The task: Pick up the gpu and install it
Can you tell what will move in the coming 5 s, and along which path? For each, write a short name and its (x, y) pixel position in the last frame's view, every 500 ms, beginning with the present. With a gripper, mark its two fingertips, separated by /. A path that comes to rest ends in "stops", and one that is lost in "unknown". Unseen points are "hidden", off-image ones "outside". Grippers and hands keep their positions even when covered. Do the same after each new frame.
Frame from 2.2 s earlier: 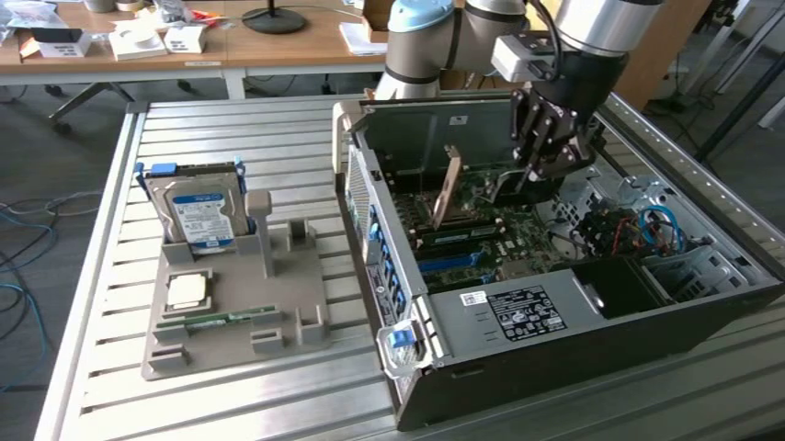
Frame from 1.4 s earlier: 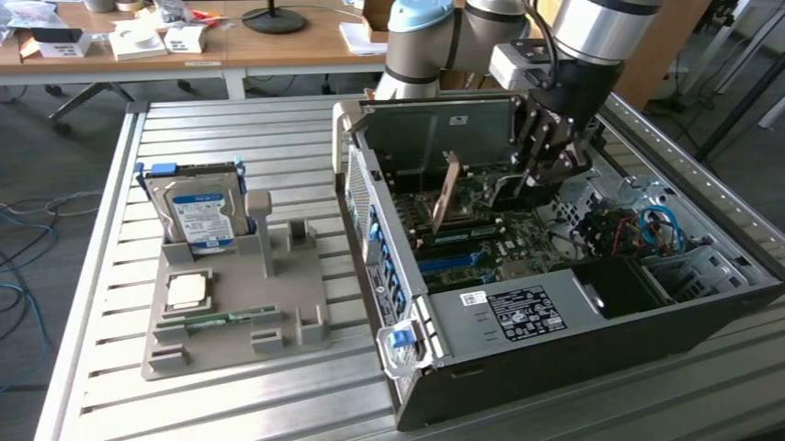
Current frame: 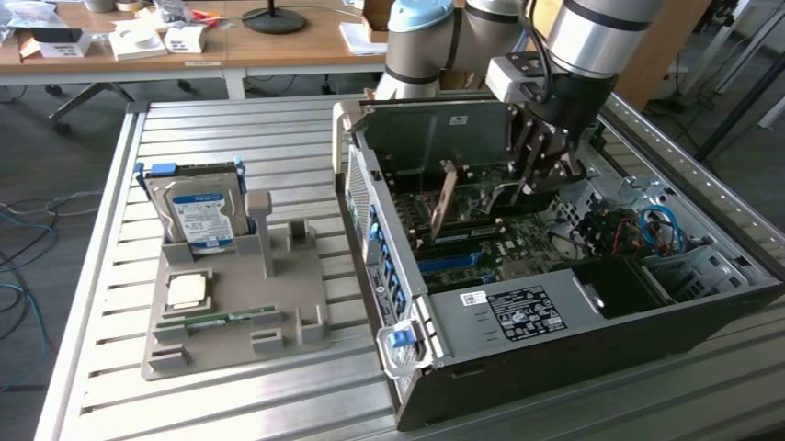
graphics card with metal bracket: (492, 200) (490, 203) (489, 205) (487, 205) (486, 206) (484, 207) (482, 208) (480, 212) (477, 216) stops
gripper: (513, 188)/(519, 198) (512, 191)/(518, 201) (511, 193)/(517, 203) (511, 193)/(517, 203) (507, 194)/(513, 204) (504, 194)/(510, 204) (502, 196)/(508, 205) (500, 200)/(506, 209) (498, 204)/(503, 213) (496, 207)/(501, 217) (494, 211)/(500, 220)

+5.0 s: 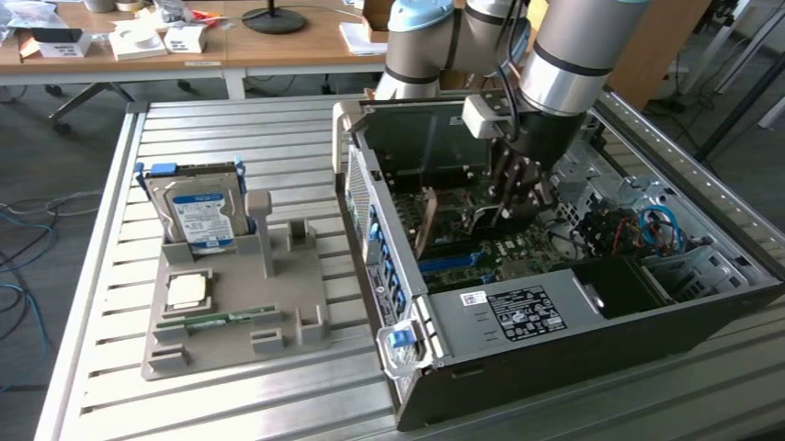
graphics card with metal bracket: (473, 222) (471, 223) (469, 224) (467, 226) (465, 227) (462, 228) (462, 229) stops
gripper: (494, 211)/(500, 220) (493, 214)/(498, 223) (492, 214)/(498, 224) (489, 215)/(494, 224) (484, 216)/(489, 225) (482, 216)/(487, 226) stops

